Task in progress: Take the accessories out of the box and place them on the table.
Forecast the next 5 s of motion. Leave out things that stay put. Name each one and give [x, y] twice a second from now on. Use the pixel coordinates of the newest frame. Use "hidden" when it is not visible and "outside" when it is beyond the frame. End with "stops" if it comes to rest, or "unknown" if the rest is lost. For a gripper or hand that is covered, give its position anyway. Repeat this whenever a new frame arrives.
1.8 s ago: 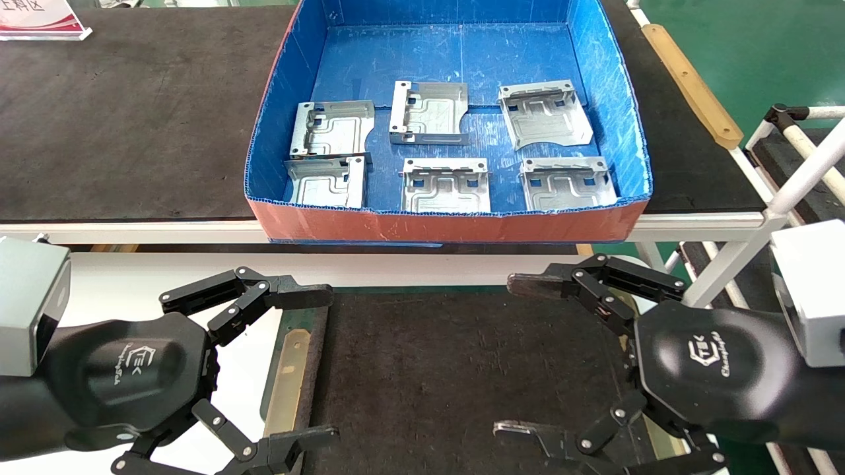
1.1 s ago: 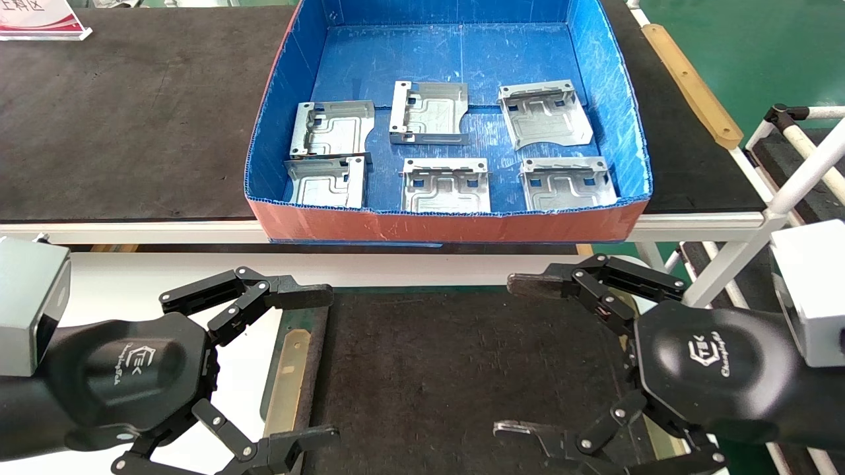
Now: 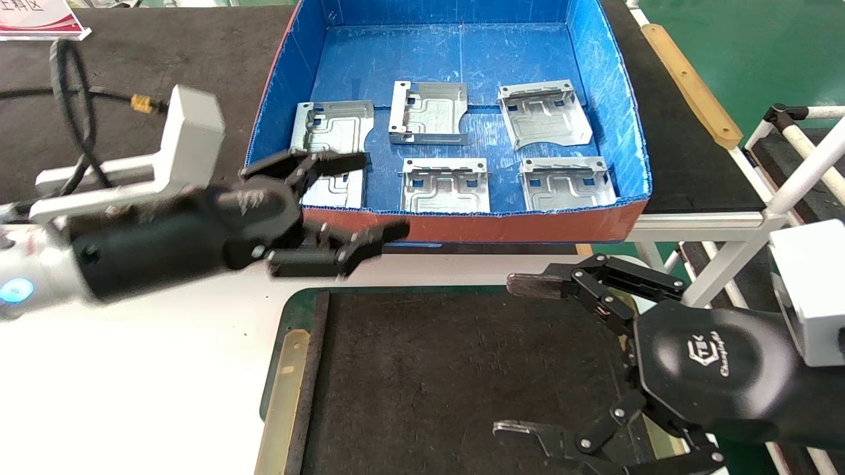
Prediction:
silver metal bracket: [428, 113] [428, 113] [428, 113] [428, 113] [428, 113] [428, 113] [428, 113] [428, 113] [428, 112] [429, 106] [434, 93]
robot's left gripper: [352, 190] [367, 134] [377, 126] [385, 96] [377, 84] [380, 89] [383, 101] stops
robot's right gripper: [568, 353] [568, 353] [568, 353] [568, 353] [568, 353] [568, 353] [568, 352] [568, 352] [567, 352] [559, 352] [549, 350]

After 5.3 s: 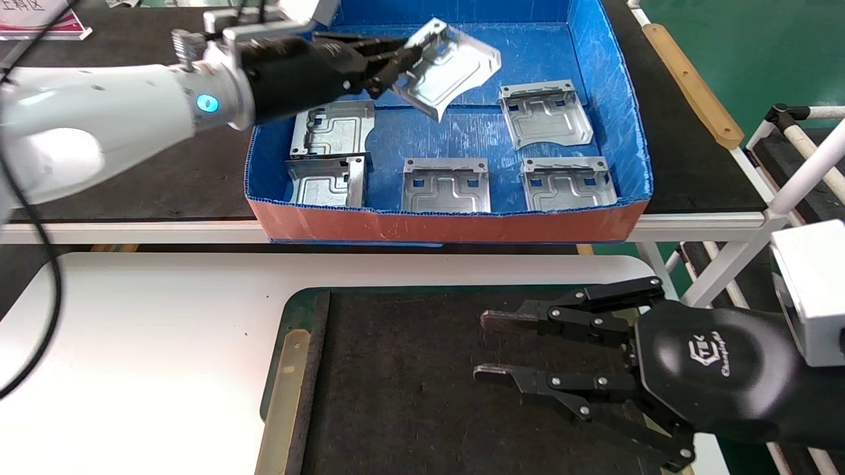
silver metal bracket: [445, 67] [442, 127] [423, 206] [413, 323] [457, 421] [533, 434] [536, 423] [534, 392] [555, 382] stops
robot's left gripper: [385, 78] [389, 43] [383, 111] [369, 185] [384, 310] [460, 369] [513, 372] [501, 371] [508, 352] [525, 338] [523, 333]
robot's right gripper: [547, 350] [548, 350] [555, 351] [565, 352] stops

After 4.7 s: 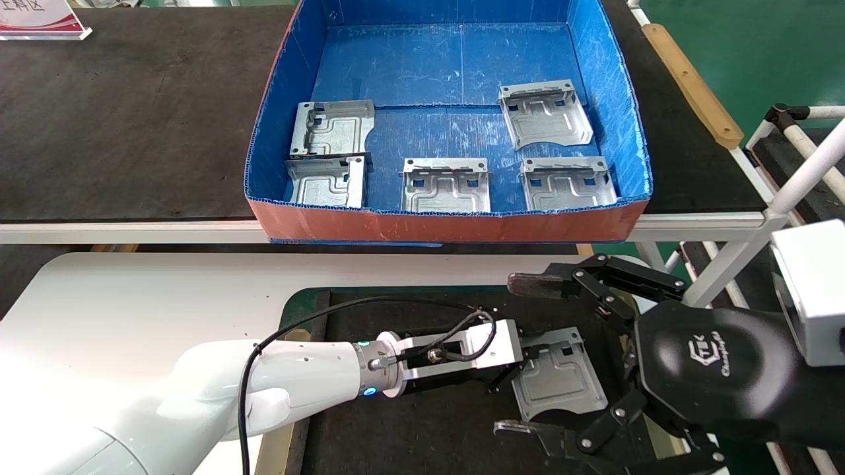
silver metal bracket: [557, 375] [557, 376] [570, 385] [568, 384] [577, 385] [572, 384] [567, 382] [562, 381] stops
robot's left gripper: [524, 336] [523, 334] [523, 335] [542, 345] [547, 338] [547, 344] [540, 340] [536, 340] [539, 341] [527, 324] [483, 296]

